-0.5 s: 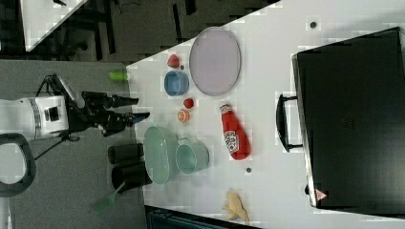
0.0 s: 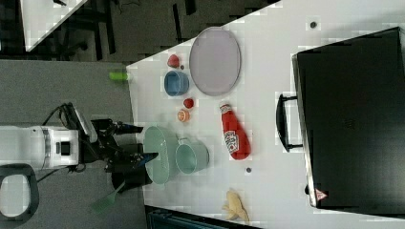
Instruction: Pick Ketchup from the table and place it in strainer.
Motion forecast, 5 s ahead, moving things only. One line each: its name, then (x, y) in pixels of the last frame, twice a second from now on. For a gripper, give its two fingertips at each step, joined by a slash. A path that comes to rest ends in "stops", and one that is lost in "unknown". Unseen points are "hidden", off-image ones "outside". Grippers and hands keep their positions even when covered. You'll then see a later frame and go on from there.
red ketchup bottle: (235, 133) (235, 133) (235, 133) (235, 133) (235, 132) (224, 132) (212, 132) (193, 136) (164, 144) (152, 149) (153, 153)
black robot gripper: (143, 129)/(158, 154) (168, 130)/(180, 146) (193, 132)/(202, 139) (216, 134)/(222, 136) (234, 137)/(240, 139) (227, 138)/(232, 140) (215, 138)/(219, 141) (195, 142)/(199, 145) (167, 150)/(171, 153) (153, 156)/(157, 159) (153, 160)/(156, 163)

